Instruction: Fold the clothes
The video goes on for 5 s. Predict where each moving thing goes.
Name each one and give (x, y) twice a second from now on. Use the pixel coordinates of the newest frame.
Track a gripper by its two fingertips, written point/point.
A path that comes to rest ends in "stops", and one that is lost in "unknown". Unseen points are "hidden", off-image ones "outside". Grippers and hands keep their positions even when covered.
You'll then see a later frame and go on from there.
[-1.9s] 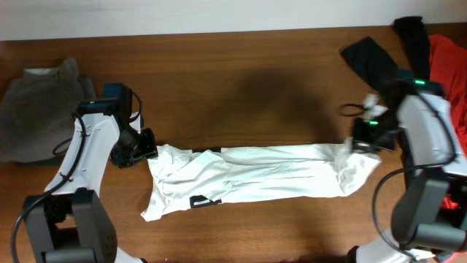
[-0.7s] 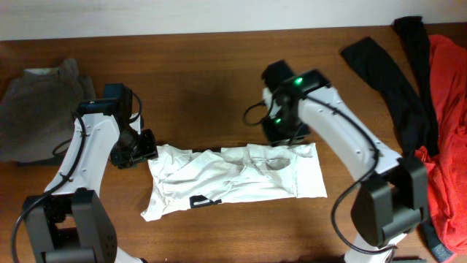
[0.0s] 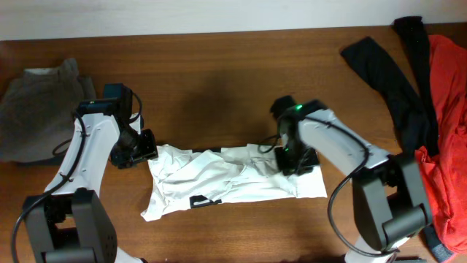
white T-shirt with black print: (233, 175) (233, 175) (233, 175) (233, 175) (233, 175) (233, 175) (233, 175) (235, 175) (188, 167) (180, 164) (191, 169)
robot's left gripper: (137, 164)/(155, 158) (137, 166)/(155, 160) (134, 171)/(158, 163) (134, 171)/(158, 163) (134, 172)/(158, 163) (134, 178)/(159, 170) (146, 190)/(169, 183) (175, 186)/(175, 186) (122, 160)/(124, 159) (137, 142)/(139, 142) (190, 155)/(192, 155)
robot's right gripper: (287, 176)/(296, 175) (261, 184)/(270, 181) (259, 163)/(269, 158) (267, 172)/(277, 169) (269, 198)/(279, 195) (266, 175)/(277, 171) (267, 166)/(278, 161) (268, 165)/(279, 161) (296, 151)/(308, 149) (310, 148)/(322, 148) (310, 149)/(323, 149)

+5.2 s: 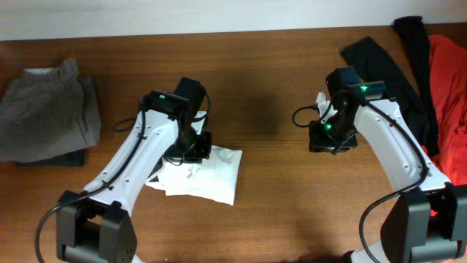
white T-shirt with black print: (196, 172) (201, 172) (198, 170) (198, 170) (198, 170) (198, 170) (198, 170) (203, 171) (209, 172) (213, 174) (215, 175)
robot's left gripper: (197, 160)/(199, 160) (229, 165)/(239, 166) (158, 144)/(170, 140) (128, 143)/(143, 136) (133, 153)/(148, 146) (141, 152)/(156, 146) (142, 152)/(156, 146) (141, 155)/(156, 149) (141, 155)/(156, 149) (141, 160)/(156, 154) (156, 162)/(172, 157)
robot's right gripper: (310, 149)/(323, 149) (310, 149)/(323, 149) (283, 149)/(296, 146) (213, 159)/(226, 146) (227, 158)/(232, 154) (244, 163)/(256, 159) (192, 170)/(203, 161) (174, 178)/(184, 167) (202, 180)/(202, 180) (233, 187)/(235, 186) (262, 187)/(264, 186)

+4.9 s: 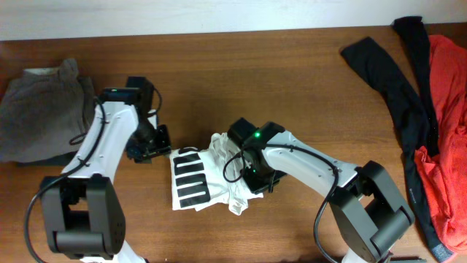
white T-shirt with black print: (215, 175) (216, 175) (217, 176) (227, 175) (243, 175) (252, 172) (252, 172) (252, 172) (256, 168) stops
robot's left gripper: (152, 161)/(167, 156) (163, 165)/(178, 161) (175, 172)/(190, 170) (181, 174)/(197, 170) (192, 176)/(207, 173) (194, 166)/(206, 164) (204, 153)/(218, 151) (227, 164)/(241, 165) (233, 169)/(246, 170) (237, 168)/(250, 167) (237, 167)/(250, 167)
robot's right gripper: (261, 188)/(264, 187) (223, 164)/(233, 159) (219, 176)/(226, 173) (242, 173)/(242, 173) (260, 167)/(260, 167) (276, 163)/(282, 162) (265, 147)/(277, 142) (268, 155)/(271, 154) (284, 146)/(285, 146) (280, 144)/(285, 143) (265, 148)/(272, 145)

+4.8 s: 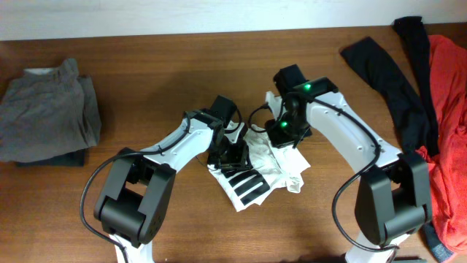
white T-shirt with black print: (258, 167) (258, 167) (260, 165) (263, 162) (262, 163) (260, 164) (260, 164) (260, 164) (265, 163) (270, 162) (270, 162)
robot's left gripper: (237, 167)/(250, 167) (237, 167)/(250, 167) (238, 167)/(251, 167) (239, 167)/(252, 166) (229, 149)/(247, 150) (211, 132)/(230, 132) (213, 140)/(232, 140) (213, 140)/(232, 140) (212, 140)/(232, 140) (212, 140)/(232, 140) (215, 131)/(236, 132)
robot's right gripper: (272, 145)/(277, 143) (267, 147)/(273, 145) (292, 129)/(292, 129) (296, 134)/(302, 133) (301, 140)/(310, 138) (286, 176)/(295, 173) (294, 184)/(304, 181) (286, 181)/(296, 178) (307, 169)/(308, 168) (305, 150)/(316, 145) (304, 142)/(318, 139)

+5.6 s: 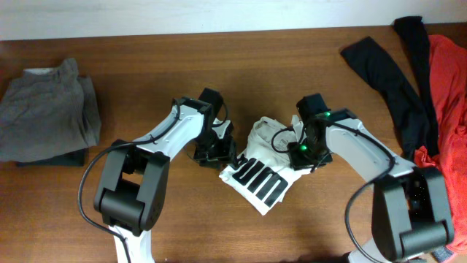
white T-shirt with black print: (270, 162) (266, 150) (265, 152) (264, 153) (263, 153) (235, 139) (158, 119) (92, 108) (66, 109) (51, 111) (39, 113)
robot's left gripper: (221, 167)/(237, 166) (236, 186)/(246, 186) (228, 185)/(229, 185) (214, 123)/(238, 126) (236, 127)/(256, 129) (259, 140)/(259, 140) (142, 87)/(144, 87) (74, 95)/(77, 95) (27, 83)/(30, 82) (10, 92)/(22, 89) outside/(4, 48)
robot's right gripper: (292, 166)/(303, 164) (282, 140)/(297, 135) (289, 134)/(309, 127) (306, 131)/(331, 122) (302, 134)/(327, 125) (302, 135)/(327, 126) (303, 136)/(328, 127) (303, 137)/(328, 128) (303, 138)/(328, 129) (303, 139)/(328, 131) (298, 141)/(332, 129)

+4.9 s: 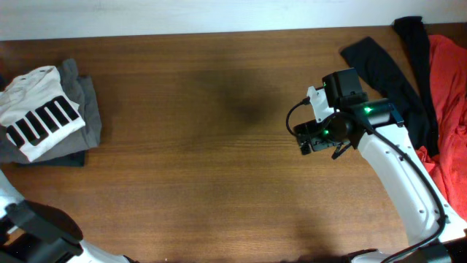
robot's left gripper: outside (65, 40)/(106, 38) (115, 109)/(152, 104) (106, 109)/(147, 108) (115, 135)/(157, 140) (125, 156)/(163, 158) stops
robot's right gripper: (299, 140)/(332, 129) (288, 115)/(321, 103) (295, 120)/(331, 112) (325, 129)/(369, 124) (347, 165)/(394, 163) (347, 170)/(394, 168) (341, 161)/(386, 160) (336, 172)/(377, 171) (342, 160)/(385, 162) (328, 159)/(367, 157) (326, 159)/(365, 156)

